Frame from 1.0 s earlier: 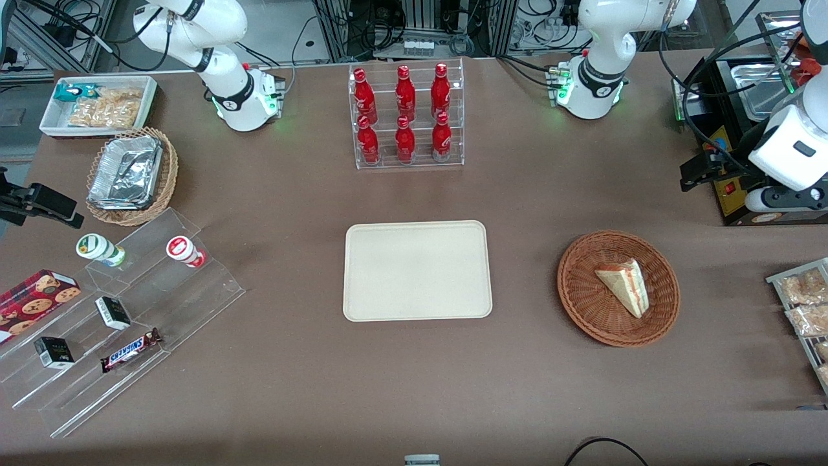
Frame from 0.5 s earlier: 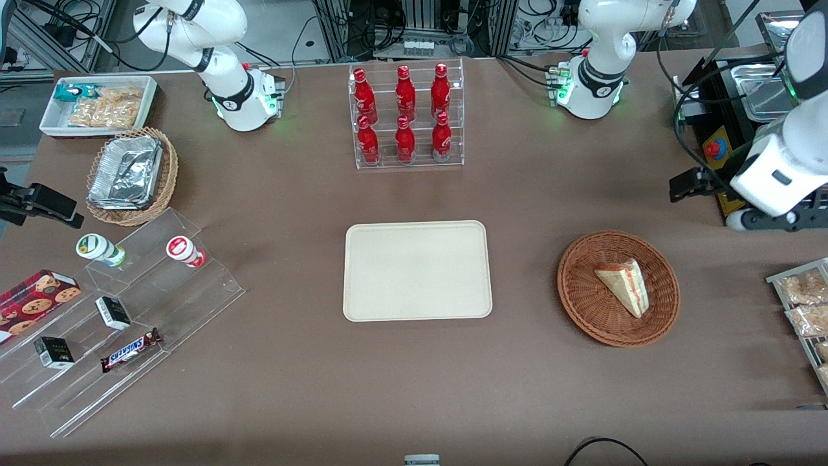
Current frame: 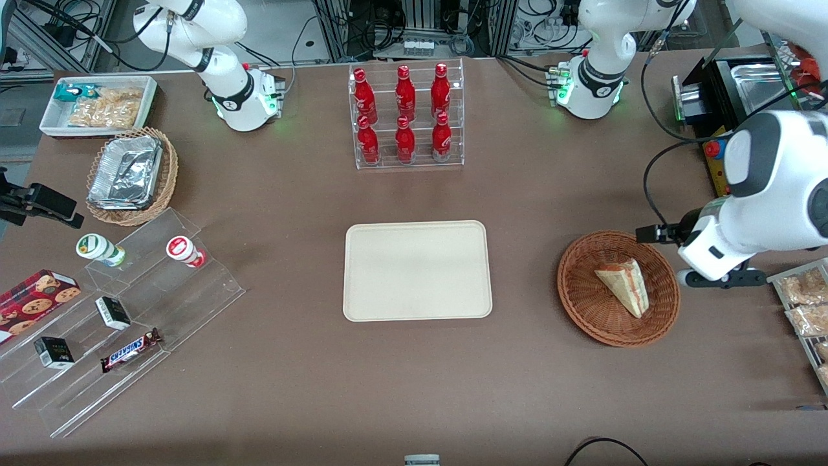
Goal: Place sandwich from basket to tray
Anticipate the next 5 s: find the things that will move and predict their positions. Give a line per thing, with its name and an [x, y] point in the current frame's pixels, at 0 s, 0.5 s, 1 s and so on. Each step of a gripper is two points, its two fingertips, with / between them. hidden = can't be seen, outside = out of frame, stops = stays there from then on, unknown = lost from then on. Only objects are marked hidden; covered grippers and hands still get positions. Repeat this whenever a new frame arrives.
triangular sandwich: [625, 285] [625, 285] [625, 285] [625, 285] [624, 285] [607, 278] hidden hidden [423, 269] stops
gripper: [642, 237]/[686, 236] [631, 256]/[670, 254] [624, 277]/[655, 262] [617, 284]/[640, 262] [619, 285]/[628, 272] [621, 271]/[628, 268] [541, 257]/[548, 257] [458, 254]/[463, 253] [423, 255]/[429, 254] [411, 260]/[432, 255] [422, 250]/[461, 240]

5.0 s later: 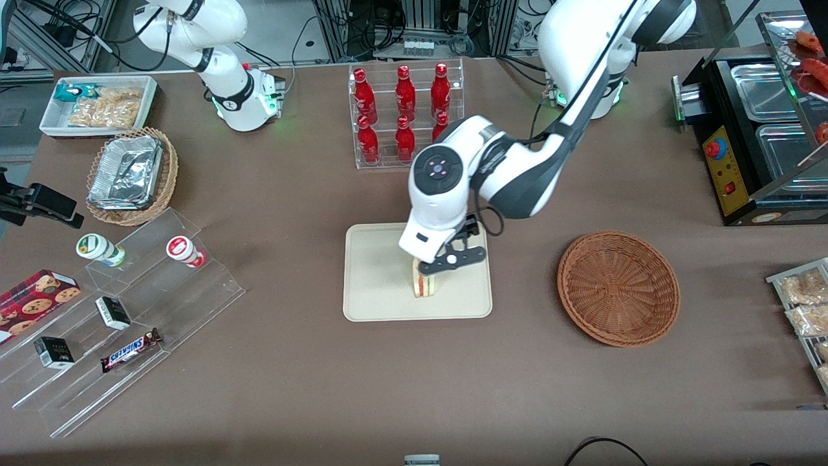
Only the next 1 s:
gripper: [424, 251]/[463, 241] [490, 257]/[532, 247] [552, 240]/[597, 233]

